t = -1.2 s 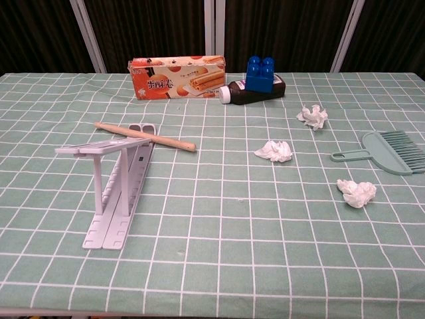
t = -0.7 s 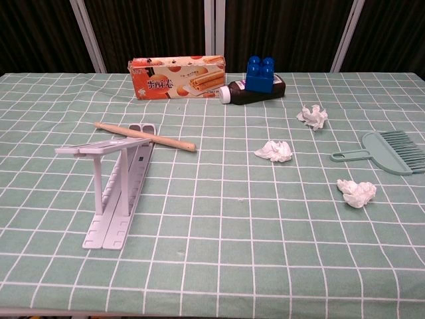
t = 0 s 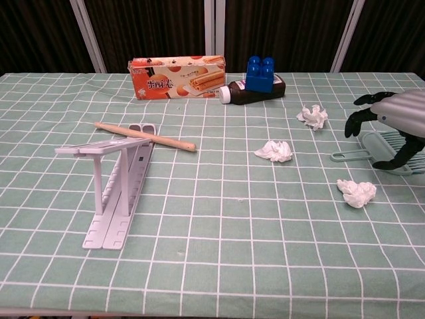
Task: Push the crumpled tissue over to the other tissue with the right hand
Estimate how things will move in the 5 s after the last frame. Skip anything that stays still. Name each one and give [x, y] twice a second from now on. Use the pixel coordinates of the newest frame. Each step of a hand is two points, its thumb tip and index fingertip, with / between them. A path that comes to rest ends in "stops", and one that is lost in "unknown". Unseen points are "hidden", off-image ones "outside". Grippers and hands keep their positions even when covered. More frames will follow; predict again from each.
green hand brush: [385, 154] [385, 153] [389, 148] [369, 99] [308, 111] [293, 120] [361, 127] [395, 166] [346, 166] [298, 141] [350, 121]
crumpled white tissue: [312, 117] [312, 117] [312, 117] [312, 117] [295, 127] [267, 143] [264, 146] stops
crumpled white tissue: [274, 151] [274, 151] [274, 151] [274, 151] [271, 156] [266, 167] [264, 172] [264, 172] [264, 172] [254, 173] [248, 173]
crumpled white tissue: [357, 193] [357, 193] [357, 193] [357, 193] [357, 193] [357, 193] [357, 193] [357, 193] [328, 182] [291, 168] [279, 163]
five-fingered robot hand: [373, 165]/[347, 136] [360, 165]/[341, 144] [358, 156]/[346, 144] [342, 94]/[333, 79] [289, 100]/[279, 85] [281, 105]/[270, 84] [354, 104]/[343, 82] [384, 137]/[376, 118] [328, 138]/[325, 122] [280, 116]/[280, 101] [325, 105]/[320, 89]

